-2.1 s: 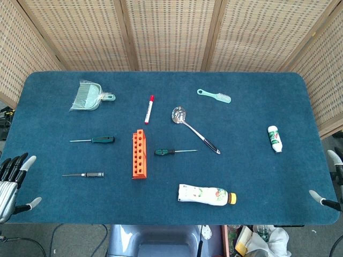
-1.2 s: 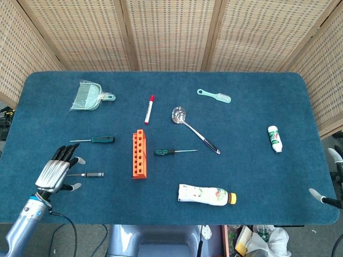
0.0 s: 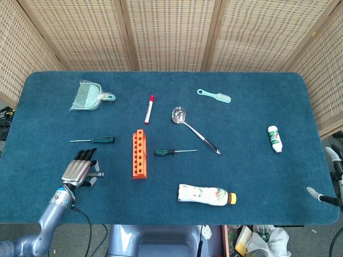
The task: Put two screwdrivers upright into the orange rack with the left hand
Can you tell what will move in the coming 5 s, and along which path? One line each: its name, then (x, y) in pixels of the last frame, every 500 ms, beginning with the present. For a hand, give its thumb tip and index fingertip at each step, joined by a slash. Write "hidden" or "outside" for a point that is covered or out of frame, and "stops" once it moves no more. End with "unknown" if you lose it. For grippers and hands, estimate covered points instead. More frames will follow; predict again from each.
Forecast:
black and silver screwdriver: (84, 175) (85, 175) (87, 172) (104, 160) (127, 161) (137, 162) (140, 161) (141, 161) (142, 162) (141, 164) (140, 167)
left robot hand: (96, 178)/(98, 171) (98, 179)/(99, 172) (100, 175)/(101, 169) (105, 163)/(107, 156) (126, 166)/(129, 158) (137, 165)/(139, 157) (141, 163)/(143, 155) (142, 162)/(144, 155) (143, 163)/(146, 156) (143, 165)/(144, 158) (142, 168)/(143, 161)

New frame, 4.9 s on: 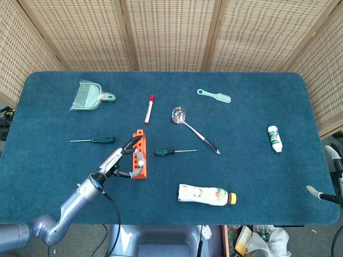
left robot hand: (141, 168)/(143, 161) (142, 169)/(144, 162) (142, 169)/(144, 162) (136, 169)/(143, 144) (127, 162)/(140, 143) (124, 158)/(144, 158) (126, 162)/(143, 164) (127, 161)/(143, 164) (125, 162)/(138, 167) (119, 162)/(130, 159) (113, 161)/(121, 127)

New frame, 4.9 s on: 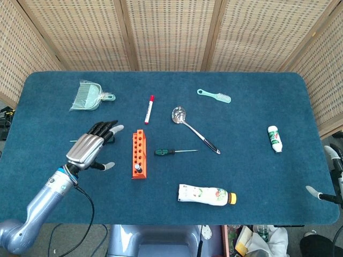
green-handled screwdriver: (94, 140) (94, 140) (94, 140) (94, 140) (94, 140) (94, 139) (100, 131) (104, 128) (124, 131) (134, 132) (135, 132)
left robot hand: (114, 163)/(123, 127) (107, 153)/(112, 126) (104, 148)/(106, 130) (105, 146)/(107, 133) (107, 144)/(108, 135) (107, 143)/(107, 135) (104, 134)/(104, 125) (105, 132)/(106, 120) (125, 134)/(126, 122) (135, 136)/(136, 124) (136, 136)/(138, 125)
right robot hand: (307, 187)/(325, 146) (307, 184)/(326, 144) (309, 182)/(328, 143) (310, 181)/(330, 143) (310, 181)/(330, 142) (310, 181)/(331, 142) (309, 182)/(329, 143) (309, 182)/(329, 143) (311, 181)/(330, 142) stops

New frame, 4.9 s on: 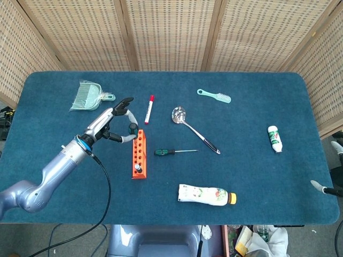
green-handled screwdriver: (135, 132) (136, 132) (137, 135) (138, 138) (137, 141) (137, 142) (136, 138) stops
left robot hand: (136, 136)/(137, 125) (137, 135)/(139, 124) (138, 138)/(139, 127) (138, 142)/(139, 131) (138, 144)/(138, 133) (137, 145)/(138, 134) (133, 145)/(134, 119) (117, 133)/(129, 108) (110, 122)/(131, 107) (122, 124)/(142, 116) (128, 126)/(147, 125)

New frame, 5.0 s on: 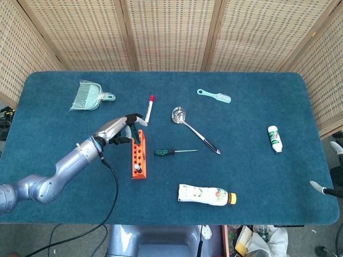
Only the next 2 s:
green-handled screwdriver: (136, 135) (139, 138) (138, 143) stops
left robot hand: (128, 126)/(147, 125) (128, 131)/(148, 131) (124, 128)/(145, 128) (84, 150)/(87, 127) (51, 168)/(41, 127)

